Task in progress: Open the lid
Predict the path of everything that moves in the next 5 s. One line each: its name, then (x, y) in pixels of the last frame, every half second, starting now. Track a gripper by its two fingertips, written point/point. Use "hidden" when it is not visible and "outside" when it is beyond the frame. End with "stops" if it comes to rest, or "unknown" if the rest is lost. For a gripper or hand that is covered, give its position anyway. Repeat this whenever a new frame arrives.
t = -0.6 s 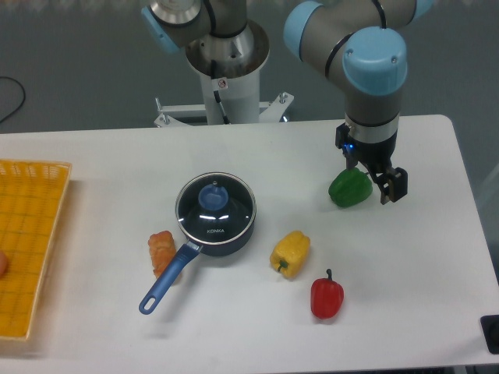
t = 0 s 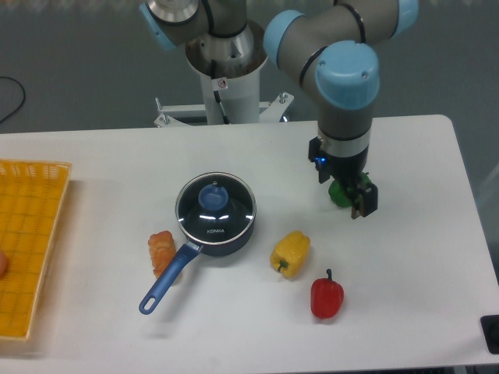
gripper: (356, 215)/(325, 182) (343, 216)/(312, 184) (325, 216)/(294, 186) (292, 222)/(258, 195) (305, 217)/(269, 191) (274, 224)/(238, 198) (253, 217)/(218, 195) (238, 212)/(201, 191) (232, 212)/(197, 190) stops

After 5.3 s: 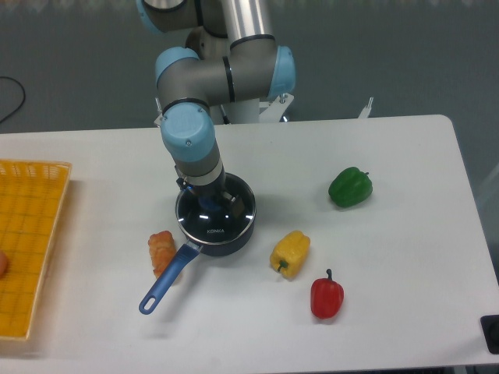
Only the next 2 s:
glass pot lid with blue knob: (215, 207) (216, 209) (218, 209) (225, 209) (237, 210)
gripper: (231, 211)/(199, 189) (226, 210)/(205, 195) (226, 209)/(206, 196) (229, 208)/(210, 193) (244, 209)/(226, 191)

